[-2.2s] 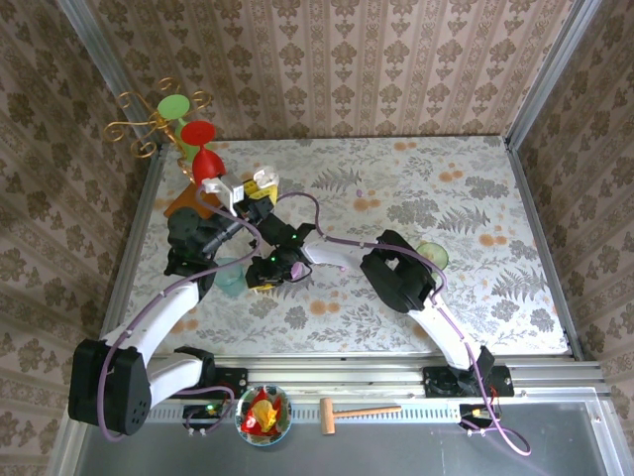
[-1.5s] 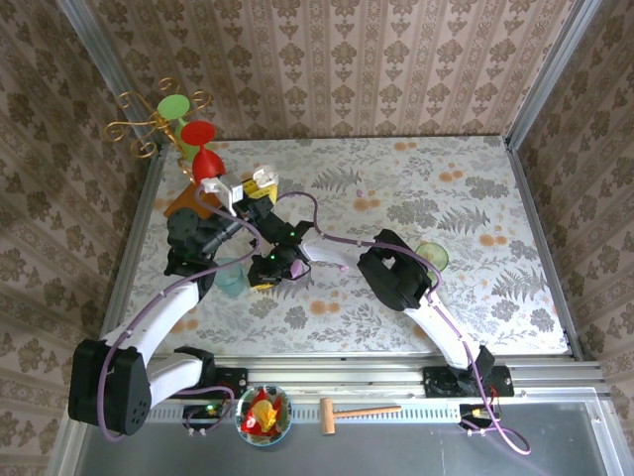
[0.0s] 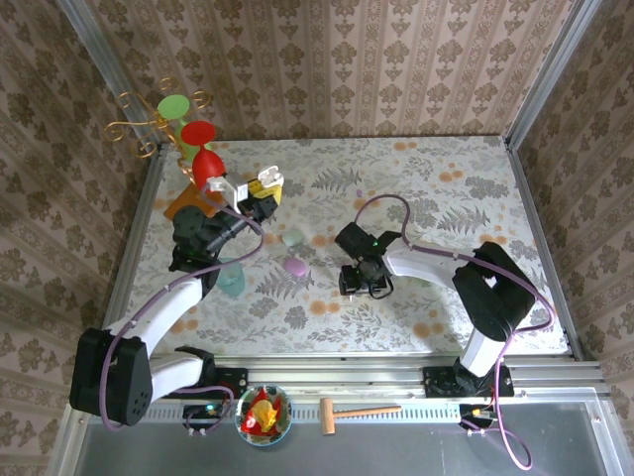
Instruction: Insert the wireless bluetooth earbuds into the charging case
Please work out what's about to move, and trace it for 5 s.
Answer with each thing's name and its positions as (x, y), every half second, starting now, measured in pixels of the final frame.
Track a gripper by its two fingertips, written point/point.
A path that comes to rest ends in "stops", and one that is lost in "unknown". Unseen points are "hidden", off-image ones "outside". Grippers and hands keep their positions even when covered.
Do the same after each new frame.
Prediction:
white charging case: (270, 177) (270, 177) (270, 177) (271, 177) (271, 177) (276, 181) (292, 200) (298, 206) (299, 207) hidden hidden
white earbud: (351, 297) (351, 297) (351, 297) (351, 297) (352, 293) (353, 265) hidden hidden hidden hidden hidden
robot's left gripper: (275, 182)/(279, 186) (275, 182)/(279, 186) (275, 182)/(279, 186) (276, 183)/(279, 186) (275, 182)/(279, 186) (280, 186)/(283, 189) (295, 207)/(298, 210) (301, 214)/(303, 218) stops
robot's right gripper: (347, 290)/(361, 290) (346, 285)/(362, 282) (345, 290)/(355, 288) (346, 292)/(354, 291) (348, 290)/(354, 289) (346, 251)/(352, 250) (331, 215)/(336, 212) (305, 193)/(311, 189) (295, 201)/(300, 197) (295, 202)/(300, 198) (298, 206)/(302, 202)

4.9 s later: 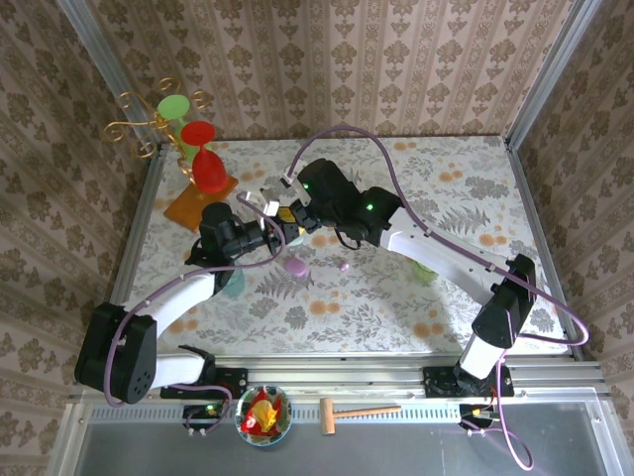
white charging case: hidden hidden (301, 204) (310, 215) (312, 218) (312, 218) (311, 217) (312, 221) (312, 224) (322, 219) (360, 187)
robot's left gripper: (303, 215)/(306, 219) (304, 214)/(306, 218) (304, 211)/(307, 215) (310, 218)/(312, 222) (314, 222)/(316, 227) (314, 222)/(316, 228) (312, 219)/(314, 224) (316, 225)/(317, 230) (320, 229)/(320, 235) (319, 220)/(320, 239) (293, 199)/(314, 228)
robot's right gripper: (298, 205)/(302, 201) (295, 208)/(304, 200) (296, 207)/(315, 194) (319, 187)/(342, 182) (310, 198)/(334, 195) (311, 204)/(334, 201) (316, 209)/(338, 204) (323, 231)/(338, 215) (317, 234)/(322, 221) (320, 228)/(321, 223) (371, 184)/(375, 183)

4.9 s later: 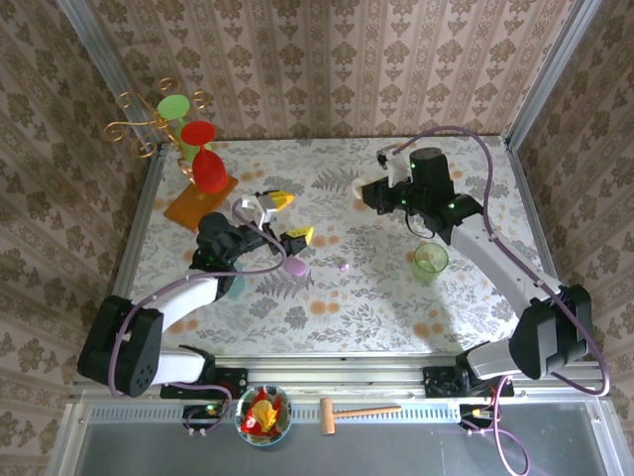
white charging case: (360, 187) hidden hidden (404, 201) hidden (404, 201) stops
robot's left gripper: (295, 198)/(312, 226) (298, 208)/(320, 239) (298, 211)/(320, 241) (287, 208)/(312, 233) (259, 200)/(290, 216) (238, 196)/(272, 209) (235, 200)/(269, 212) stops
robot's right gripper: (361, 189)/(365, 188) (389, 190)/(393, 191) (395, 198)/(400, 201) (406, 193)/(425, 201) (335, 214)/(356, 202) (301, 237)/(309, 217) (300, 252)/(300, 232) (297, 251)/(296, 231) (288, 255)/(286, 236) (288, 251)/(287, 238) (301, 250)/(301, 240)

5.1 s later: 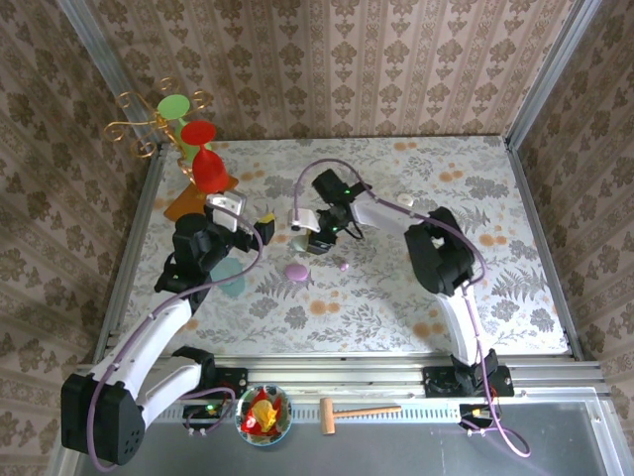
mint green charging case: (301, 243) (329, 233) (333, 236) (327, 242) stops
robot's left gripper: (236, 200)/(270, 215) (287, 208)/(308, 238) (319, 227)/(325, 260) (323, 235)/(325, 257) stops
robot's right gripper: (308, 249)/(308, 238) (340, 237)/(342, 225) (335, 249)/(335, 236) (332, 250)/(331, 237) stops

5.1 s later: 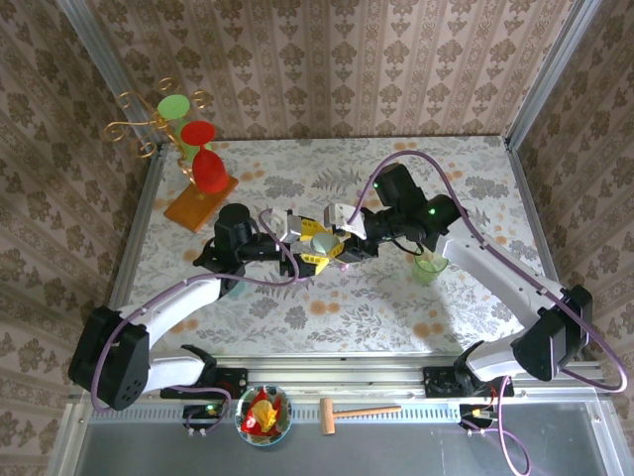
robot's right gripper: (330, 252)/(329, 239) (331, 252)/(330, 239) (331, 252)/(330, 239) (331, 252)/(331, 238) (331, 252)/(331, 238) (331, 253)/(330, 236) (331, 251)/(331, 238) (331, 252)/(331, 239) (331, 253)/(331, 240) (332, 256)/(332, 233) (336, 251)/(338, 226)

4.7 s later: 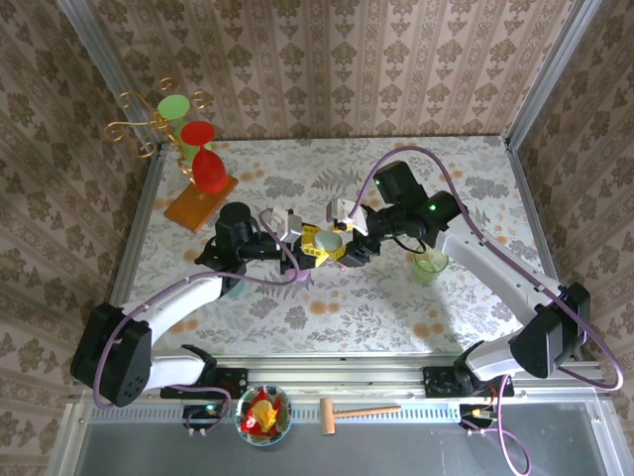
mint green charging case: (328, 241) (327, 239) (327, 237) (326, 236) (326, 235) (325, 234) (325, 235) (324, 236) (319, 229) (315, 221) (314, 220)
robot's left gripper: (328, 241)/(328, 252) (327, 241)/(327, 253) (327, 239)/(327, 251) (326, 237)/(327, 248) (326, 236)/(327, 247) (326, 236)/(327, 247) (326, 238)/(326, 249) (326, 240)/(326, 251) (318, 228)/(320, 239) (316, 223)/(318, 234) (316, 222)/(318, 233)
robot's right gripper: (333, 256)/(333, 232) (337, 249)/(339, 225) (333, 248)/(336, 222) (331, 248)/(334, 226) (332, 246)/(336, 225) (333, 245)/(338, 222) (336, 236)/(342, 213) (337, 224)/(346, 198) (343, 220)/(358, 191) (378, 189)/(406, 187) (359, 236)/(383, 236)

